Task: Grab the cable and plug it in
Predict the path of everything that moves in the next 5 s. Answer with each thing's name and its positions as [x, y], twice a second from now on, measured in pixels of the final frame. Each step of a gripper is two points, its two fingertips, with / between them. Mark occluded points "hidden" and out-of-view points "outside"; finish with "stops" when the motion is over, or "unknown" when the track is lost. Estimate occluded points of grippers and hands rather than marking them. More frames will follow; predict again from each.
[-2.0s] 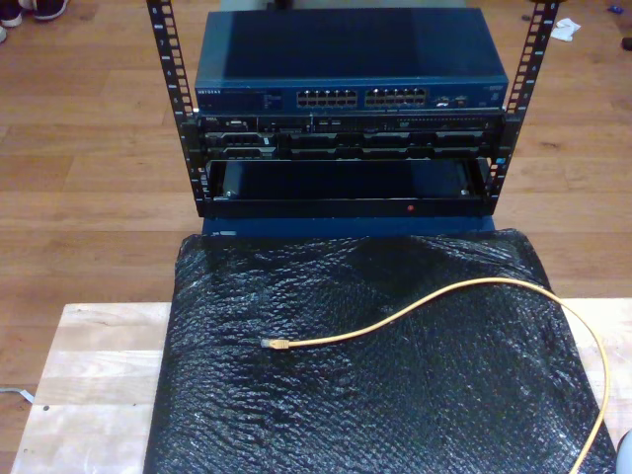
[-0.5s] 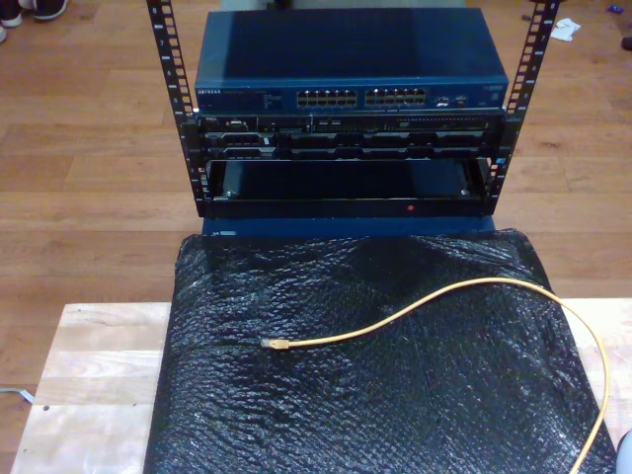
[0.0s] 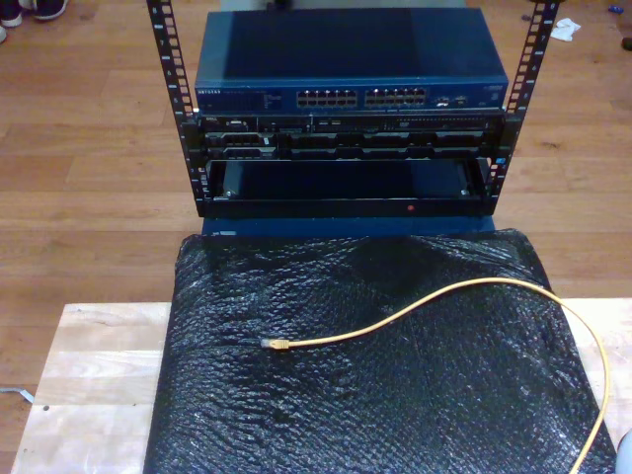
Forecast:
left gripper: outside outside outside outside outside [38, 453]/[2, 472] [63, 435]/[26, 472] [87, 416]/[51, 472] [98, 414]/[61, 472] stops
right gripper: outside outside outside outside outside outside outside outside [599, 239]/[594, 172] [505, 227]/[499, 162] [425, 259]/[417, 191]

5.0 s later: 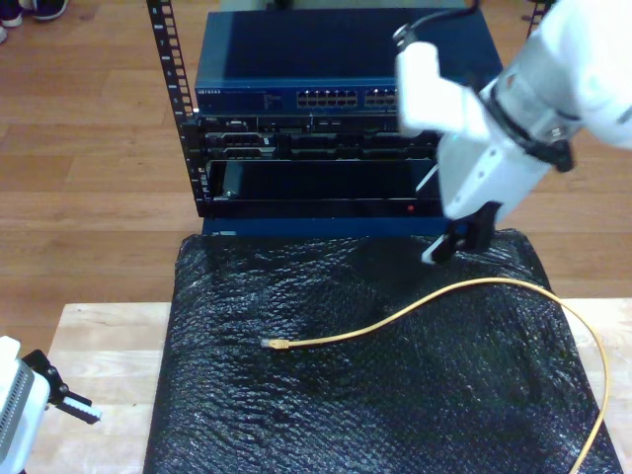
right gripper: [425, 259]/[417, 191] [366, 303]/[360, 238] [331, 341]/[328, 278] [293, 375]/[293, 315] [281, 381]/[281, 324] [279, 369]/[279, 327] [287, 359]/[287, 331] [287, 357]/[287, 333] [288, 353]/[288, 336] [289, 348]/[289, 338] [291, 346]/[291, 337]

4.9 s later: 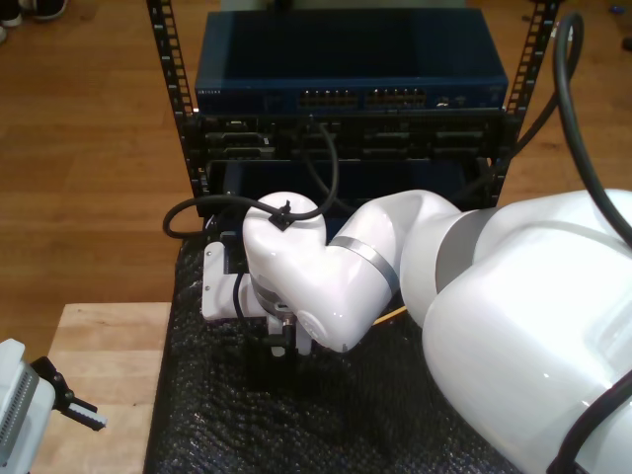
yellow ethernet cable: [474, 281] [477, 281] [480, 281] [480, 281] [477, 281] [477, 281] [477, 281] [477, 279] [484, 276] [492, 275] [511, 278]
left gripper: [106, 423]/[69, 472] [106, 423]/[69, 472] [106, 423]/[69, 472] [106, 423]/[69, 472] [105, 423]/[68, 472] [105, 422]/[68, 472] [105, 422]/[68, 472] [105, 422]/[68, 472] [109, 424]/[72, 472] [117, 422]/[86, 472] [180, 354]/[156, 413]
right gripper: [289, 347]/[289, 338] [298, 343]/[298, 334] [305, 337]/[305, 327] [303, 339]/[303, 329] [300, 344]/[300, 334] [299, 341]/[299, 331] [299, 339]/[299, 329] [299, 334]/[299, 324] [313, 312]/[313, 301] [307, 299]/[307, 285] [336, 272]/[333, 257]

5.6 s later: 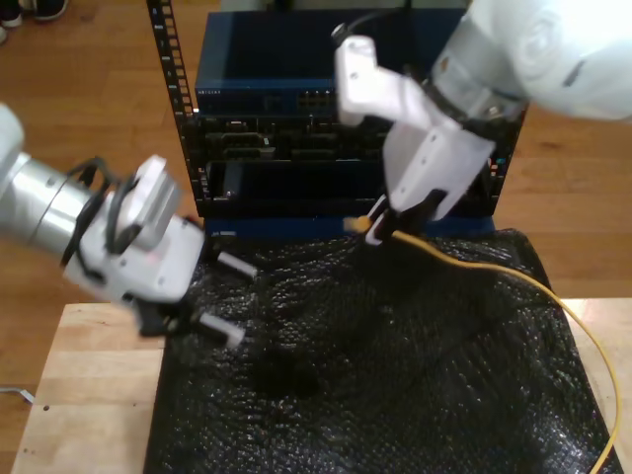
left gripper: [256, 273]/[240, 339] [300, 216]/[293, 279] [311, 178]/[309, 241] [320, 184]/[314, 249] [328, 191]/[319, 254] [333, 202]/[325, 252] [338, 214]/[332, 249] [338, 219]/[333, 250] [338, 222]/[334, 249] stops
right gripper: [370, 240]/[364, 223] [384, 227]/[378, 208] [374, 227]/[369, 207] [364, 236]/[359, 217] [356, 245]/[350, 225] [353, 250]/[348, 229] [350, 255]/[346, 233] [350, 256]/[346, 234] [350, 256]/[346, 234] [350, 258]/[346, 236] [354, 264]/[348, 220]

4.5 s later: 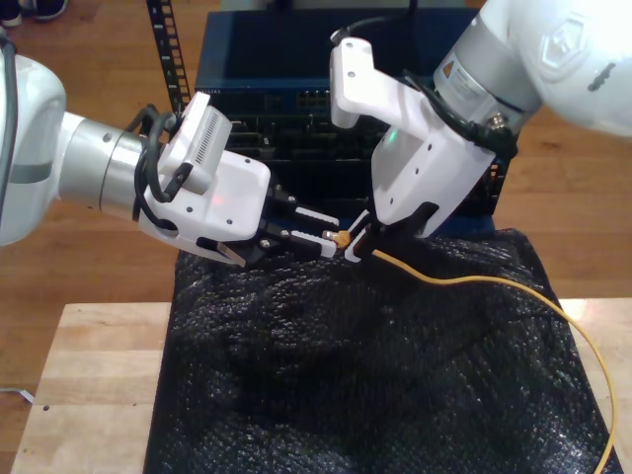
yellow ethernet cable: [523, 288] [524, 289] [525, 290] [525, 293] [523, 297] [510, 305] [497, 307] [485, 311] [469, 313] [457, 312] [449, 314]
left gripper: [338, 222]/[334, 249] [339, 225]/[335, 248] [340, 228]/[336, 247] [345, 229]/[340, 245] [344, 227]/[339, 243] [319, 222]/[314, 237] [300, 214]/[295, 228] [291, 207]/[284, 218] [277, 193]/[270, 203] [267, 183]/[259, 193] [261, 181]/[252, 190]
right gripper: [350, 258]/[346, 236] [354, 264]/[348, 220] [358, 270]/[351, 204] [358, 249]/[349, 174] [358, 225]/[345, 145] [362, 221]/[342, 129] [348, 209]/[329, 109] [328, 221]/[302, 117] [296, 234]/[263, 124] [289, 234]/[259, 128] [274, 230]/[252, 145]

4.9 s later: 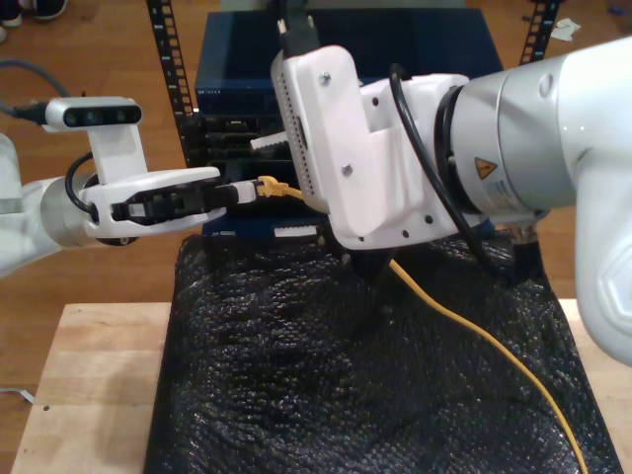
yellow ethernet cable: [450, 314] [445, 313] [448, 310] [452, 307] [456, 306] [457, 304] [458, 303] [456, 300] [449, 286] [482, 258] [509, 272]
left gripper: [263, 183]/[254, 192] [256, 177]/[247, 186] [256, 177]/[247, 186] [254, 176]/[245, 186] [255, 177]/[246, 186] [263, 175]/[236, 186] [270, 173]/[225, 187] [278, 172]/[220, 188] [282, 172]/[225, 188] [287, 179]/[255, 198] [255, 201]/[243, 228]
right gripper: [275, 232]/[252, 144] [270, 219]/[253, 150] [266, 208]/[254, 159] [264, 204]/[254, 164] [263, 201]/[255, 166] [263, 195]/[257, 163] [263, 189]/[259, 160] [262, 179]/[259, 152] [273, 150]/[272, 123] [336, 101]/[340, 76] [370, 124]/[376, 102]

